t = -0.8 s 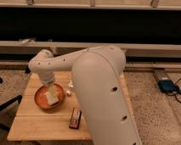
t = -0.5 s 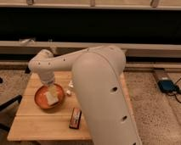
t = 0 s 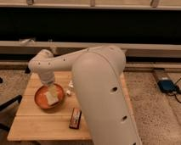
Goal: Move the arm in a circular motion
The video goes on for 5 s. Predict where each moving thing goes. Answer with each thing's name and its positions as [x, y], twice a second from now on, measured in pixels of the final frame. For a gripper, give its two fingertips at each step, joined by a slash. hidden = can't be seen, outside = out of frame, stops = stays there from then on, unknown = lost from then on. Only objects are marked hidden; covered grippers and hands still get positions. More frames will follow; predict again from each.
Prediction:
robot's right gripper: [54, 97]/[45, 84] [54, 97]/[45, 84] [54, 97]/[45, 84] [54, 97]/[44, 83] [45, 101]/[32, 87] [41, 116]/[25, 100] [59, 122]/[46, 103] [80, 119]/[70, 99] [97, 111]/[89, 92] [106, 101]/[99, 84] [107, 92]/[100, 76]

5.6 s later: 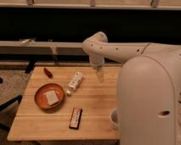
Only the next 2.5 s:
robot's right gripper: [101, 82]/[93, 68] [88, 75]/[79, 62] [72, 74]/[61, 62] [56, 80]/[41, 70] [45, 93]/[25, 83] [46, 105]/[25, 95]

